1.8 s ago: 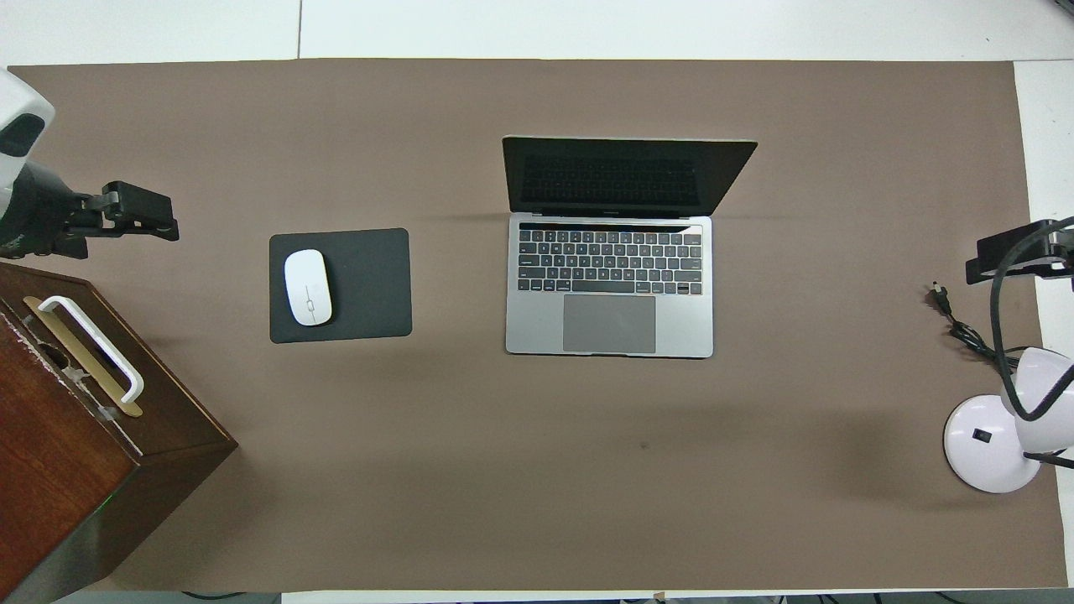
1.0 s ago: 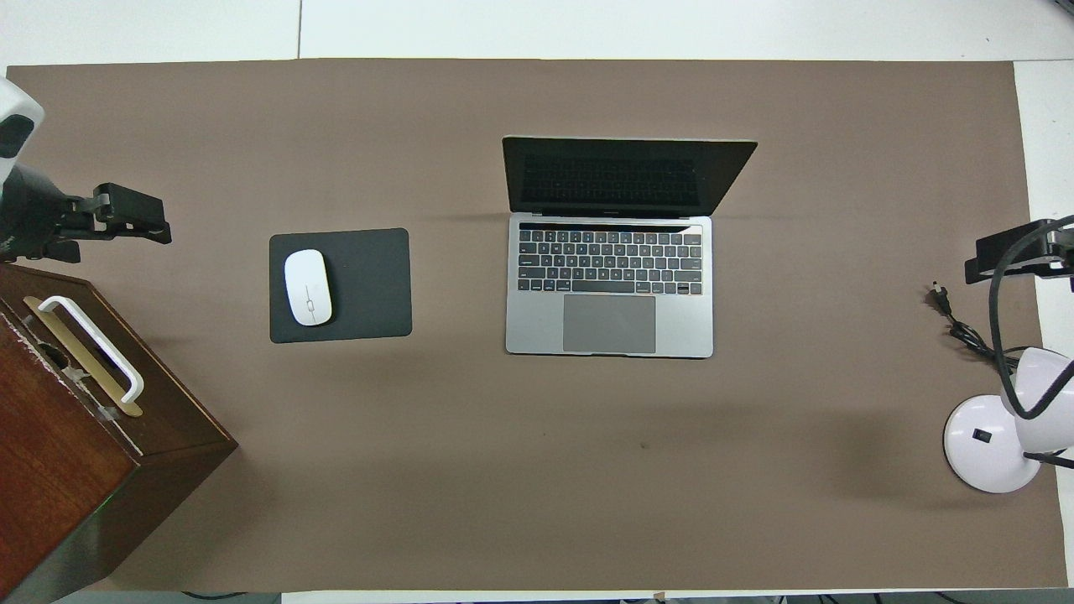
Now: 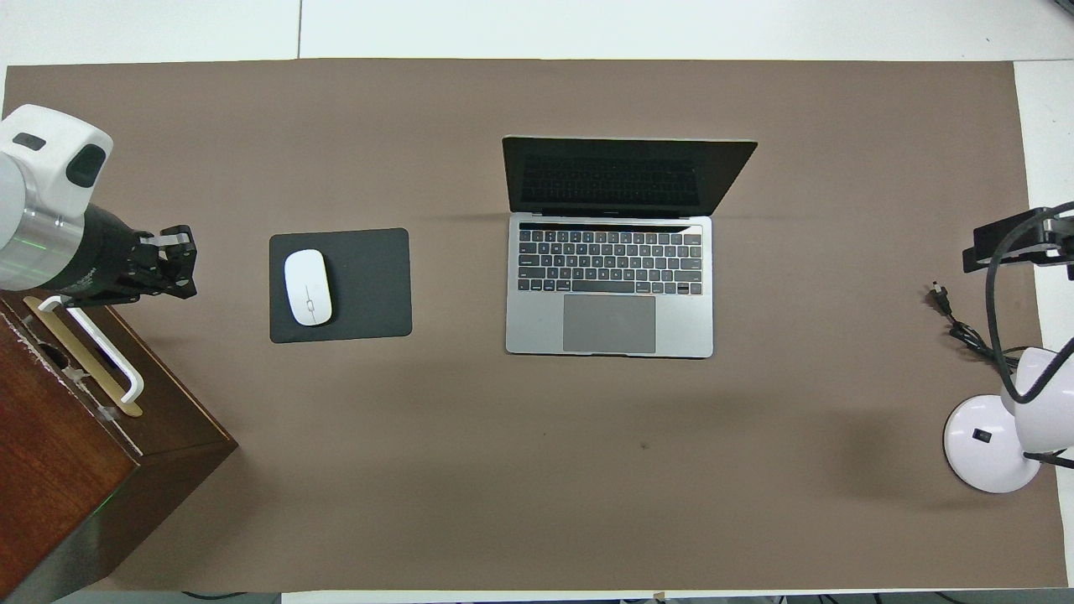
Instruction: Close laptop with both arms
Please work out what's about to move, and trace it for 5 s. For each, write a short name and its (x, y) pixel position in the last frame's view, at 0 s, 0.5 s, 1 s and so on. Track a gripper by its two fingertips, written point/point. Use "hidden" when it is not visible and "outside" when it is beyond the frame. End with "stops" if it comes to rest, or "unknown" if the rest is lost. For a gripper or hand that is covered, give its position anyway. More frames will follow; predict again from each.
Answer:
robot's left gripper: (186, 286)/(186, 286) (265, 283)/(264, 284) (353, 273)/(353, 273) (405, 278)/(405, 279) (455, 293)/(455, 293) (468, 297)/(468, 297) (499, 307)/(499, 308) (515, 318)/(515, 318) stops
robot's right gripper: (1068, 267)/(970, 261) (1046, 175)/(953, 171) (971, 78)/(891, 79) (865, 20)/(822, 23) (758, 6)/(758, 6) (696, 9)/(695, 9) (612, 39)/(611, 39) (603, 57)/(603, 57) (634, 58)/(633, 58) (636, 64)/(636, 64) (628, 106)/(627, 106)

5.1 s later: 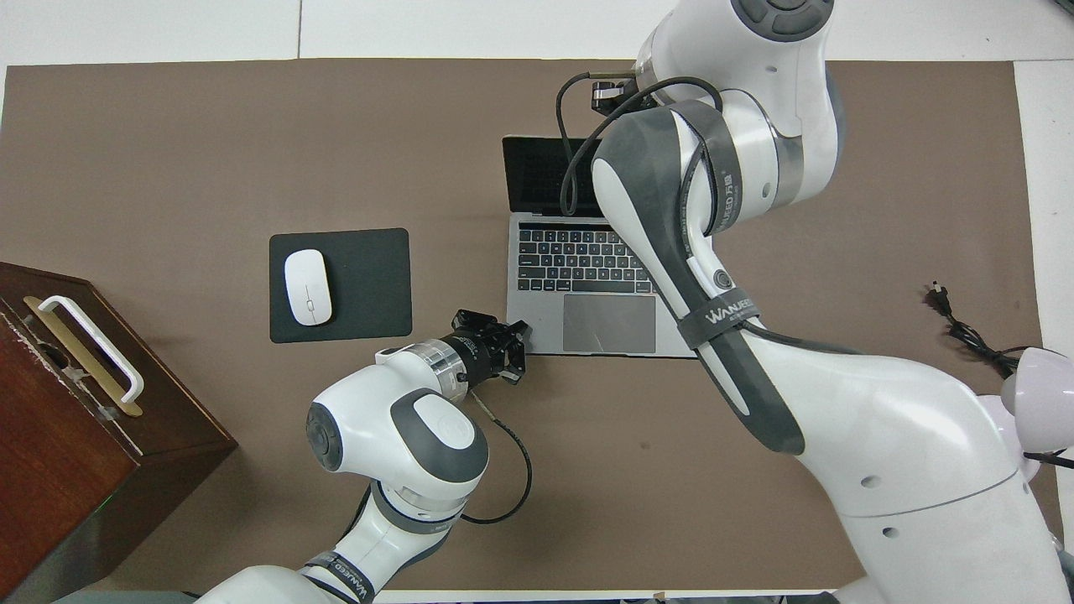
silver laptop: (616, 247) (614, 265) (613, 283) stops
robot's right gripper: (626, 119)/(625, 119) (622, 171)/(621, 171) (623, 216)/(622, 216) (623, 260)/(623, 260) (630, 289)/(630, 289) (627, 306)/(627, 305) (630, 311)/(629, 311) stops

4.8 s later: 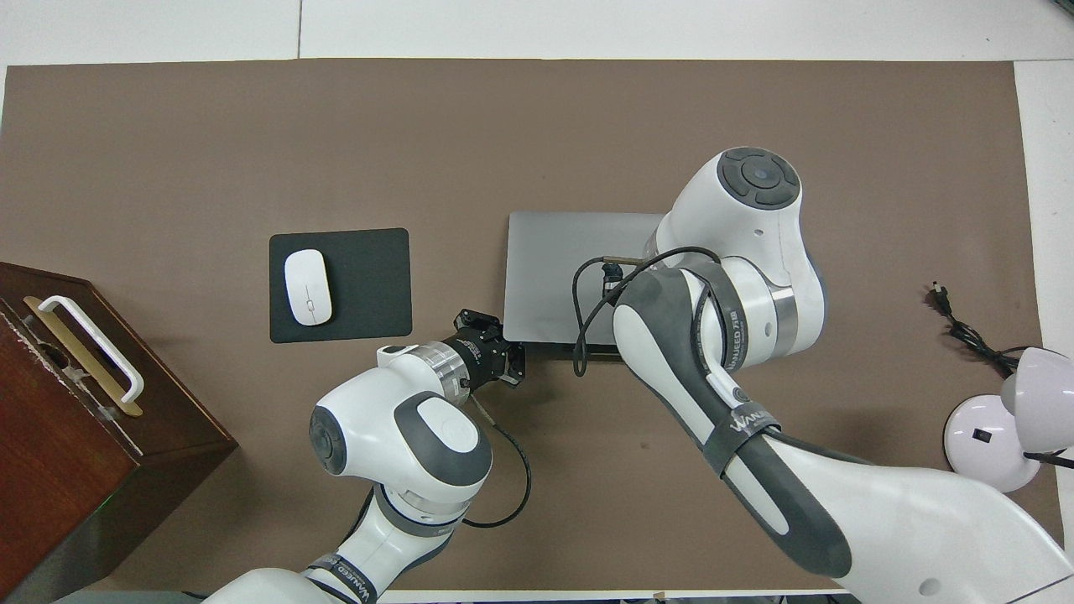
robot's left gripper: (521, 324)/(521, 325) (521, 324)/(521, 324) (521, 324)/(521, 324) (515, 319)/(515, 320) (490, 305)/(490, 306) (468, 278)/(468, 278) (417, 232)/(417, 233) (379, 206)/(379, 207) (307, 216)/(307, 217) (237, 257)/(237, 258) (186, 274)/(178, 280)
robot's right gripper: (632, 316)/(631, 316) (632, 316)/(631, 316) (633, 317)/(632, 317) (637, 317)/(636, 317) (641, 313)/(640, 313) (668, 297)/(668, 297) (715, 261)/(714, 261) (774, 232)/(774, 232) (825, 211)/(825, 211) (891, 215)/(870, 215) (973, 228)/(882, 224)

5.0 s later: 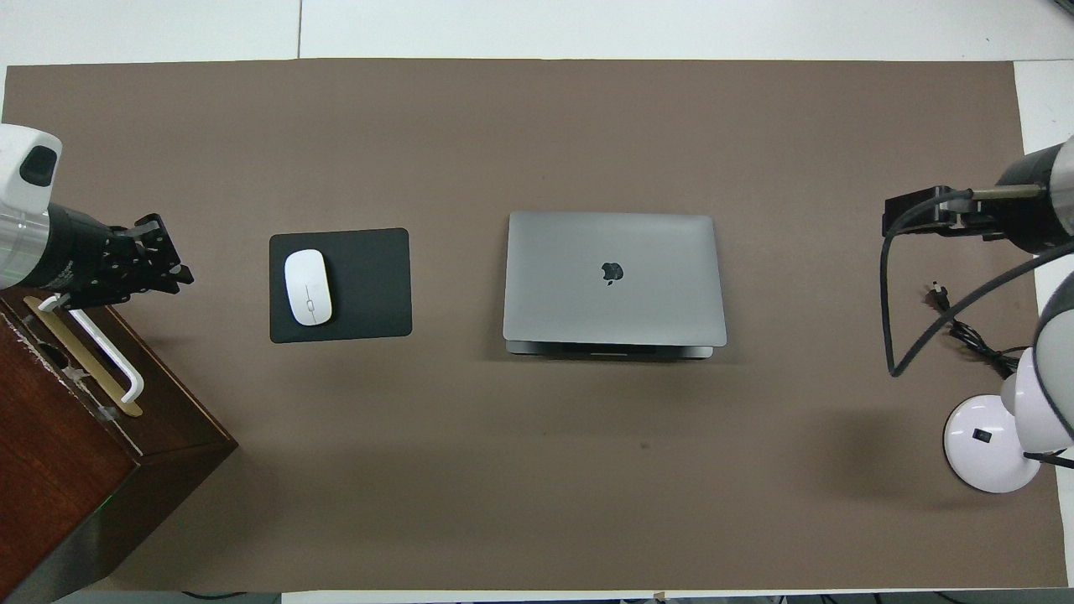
robot's left gripper: (184, 274)/(173, 282) (159, 279)/(103, 308) (179, 275)/(102, 310) (175, 275)/(93, 308) (202, 280)/(117, 308) (167, 277)/(81, 302) (157, 283)/(68, 306) (160, 276)/(71, 299) (149, 261)/(59, 285) (142, 257)/(51, 282) (141, 258)/(50, 281)
robot's right gripper: (981, 228)/(887, 225) (1014, 225)/(919, 225) (1020, 223)/(923, 224) (1038, 231)/(939, 232) (1061, 230)/(960, 228) (1063, 234)/(963, 232) (1064, 240)/(963, 238) (1064, 240)/(964, 238) (1064, 240)/(964, 238) (1066, 242)/(966, 239) (1054, 248)/(956, 245)

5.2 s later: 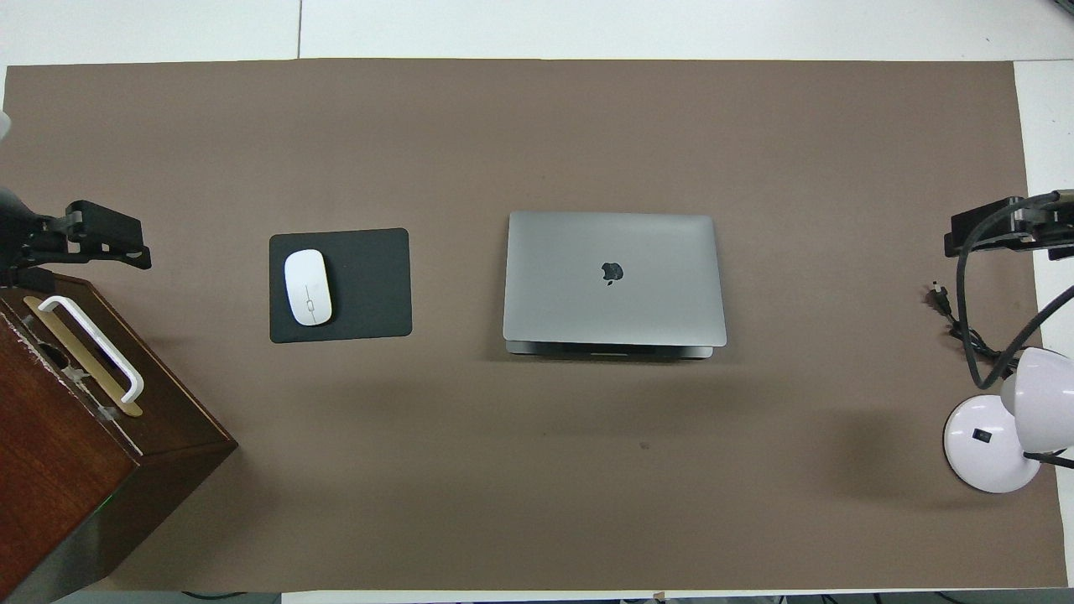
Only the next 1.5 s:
robot's right gripper: (1049, 247)/(951, 245) (1037, 234)/(943, 231) (1047, 224)/(952, 220) (1049, 221)/(953, 217)

